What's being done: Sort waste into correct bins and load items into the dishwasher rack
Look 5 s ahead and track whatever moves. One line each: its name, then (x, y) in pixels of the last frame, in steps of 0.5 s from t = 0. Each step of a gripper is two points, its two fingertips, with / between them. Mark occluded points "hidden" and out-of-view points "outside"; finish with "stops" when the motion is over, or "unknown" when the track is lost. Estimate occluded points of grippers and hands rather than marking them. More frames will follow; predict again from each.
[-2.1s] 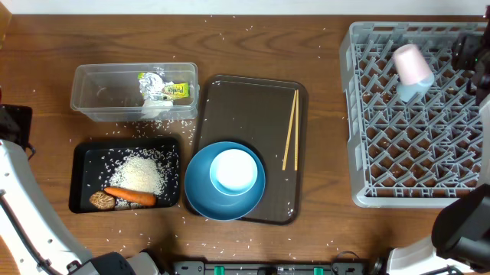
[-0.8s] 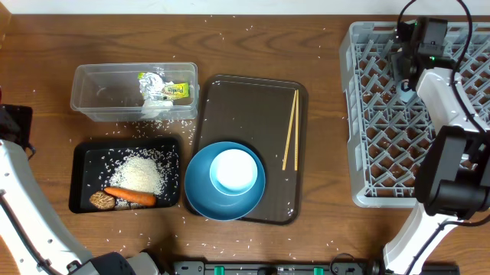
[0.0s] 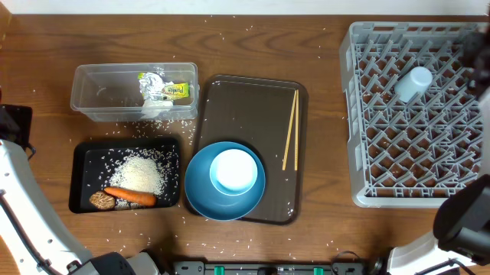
pink cup: hidden (474, 83) (456, 94) (452, 98) (452, 98) (452, 98) (452, 98) (452, 98) (452, 98) (452, 98) hidden
small light blue bowl: (234, 172) (234, 172) (234, 172) (234, 172) (234, 172) (234, 172) (234, 172) (233, 171) (234, 161) (263, 130) (276, 122)
robot's right gripper: (484, 44)/outside (469, 66)/outside (461, 72)/outside (370, 39)/(408, 33) (238, 124)/(260, 98) (213, 172)/(226, 151) (211, 199)/(220, 183) (221, 194)/(222, 194) (219, 178)/(219, 178) (290, 104)/(290, 104) (366, 95)/(366, 95)

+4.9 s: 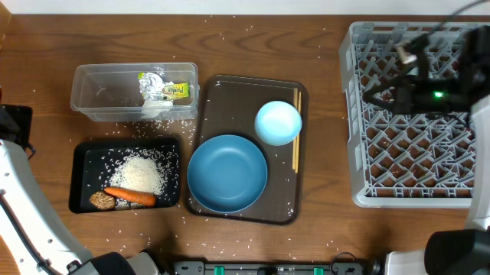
small light blue bowl: (278, 123) (271, 119) (271, 119) (269, 119) (277, 103) (292, 77) (357, 95) (398, 116) (417, 123) (399, 114) (399, 115)
robot's right gripper: (365, 96)/(365, 96) (301, 101)/(321, 92) (241, 123)/(257, 115) (242, 130)/(256, 124) (251, 123)/(251, 123) (263, 88)/(263, 88) (350, 89)/(350, 89) (400, 119)/(400, 119) (414, 116)/(414, 116) (388, 106)/(388, 106) (397, 109)/(397, 109)

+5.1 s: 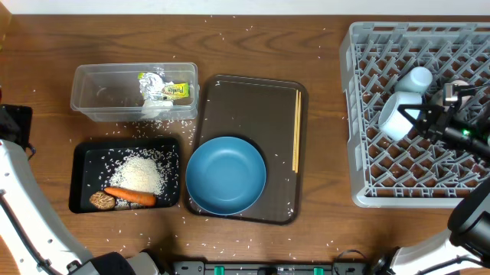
small light blue bowl: (400, 115) (406, 126) stops
large dark blue bowl: (226, 176) (226, 176) (226, 176) (226, 176) (226, 176) (226, 176) (226, 176) (225, 176) (224, 176) (229, 166) (237, 150)
brown serving tray: (248, 150) (248, 150) (248, 150) (248, 150) (248, 150) (248, 150) (248, 150) (248, 150) (248, 150) (250, 142) (261, 128)
pair of wooden chopsticks: (297, 131) (297, 131) (297, 131) (297, 131) (297, 131) (297, 131) (297, 131) (297, 131) (297, 131) (300, 126) (309, 114)
robot's right gripper: (399, 109)/(399, 109) (421, 122)/(433, 137) (434, 105)/(457, 122) (398, 112)/(407, 115) (422, 123)/(429, 126) (403, 106)/(416, 111) (255, 130)/(275, 114) (204, 205)/(215, 178) (206, 216)/(213, 192) (213, 204)/(218, 186) (218, 193)/(224, 179)

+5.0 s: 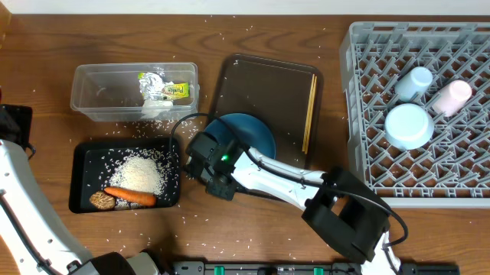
large dark blue bowl: (237, 150) (235, 154) (233, 154) (231, 156) (228, 158) (227, 159) (230, 157) (240, 142) (242, 134) (247, 122) (310, 88)
robot's right gripper: (218, 193)/(224, 179) (203, 189)/(209, 173) (211, 176)/(218, 162) (207, 185)/(214, 170) (202, 178)/(210, 161) (197, 193)/(202, 177) (204, 191)/(209, 177) (213, 172)/(218, 162) (218, 164)/(223, 156) (224, 152)/(224, 152) (272, 87)/(272, 87)

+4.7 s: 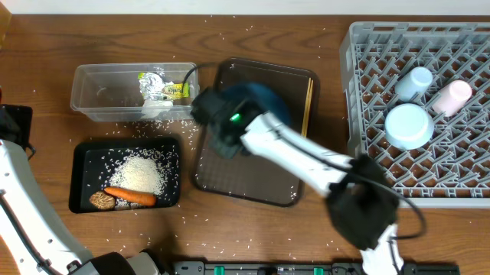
large dark blue bowl: (253, 118) (360, 61) (429, 87) (466, 109) (461, 121) (467, 128) (472, 136) hidden hidden hidden (488, 92)
robot's right gripper: (230, 134)/(230, 134) (330, 60)/(330, 60) (453, 68)/(453, 68) (469, 98)/(469, 98) (468, 107)/(468, 107) (468, 111)/(468, 111) (480, 121)/(481, 126) (488, 118)/(488, 118) outside outside outside

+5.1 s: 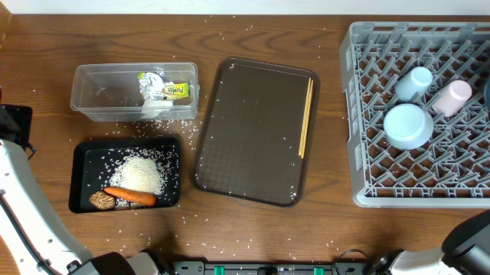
large dark blue bowl: (488, 92) (488, 81) (488, 84) (488, 87) (475, 93) (462, 119) (470, 127) (471, 151) (469, 160) stops
robot's right gripper: outside outside outside outside outside (481, 92)/(481, 92) outside outside (488, 31)/outside (299, 35)/(334, 36) (276, 87)/(298, 88)

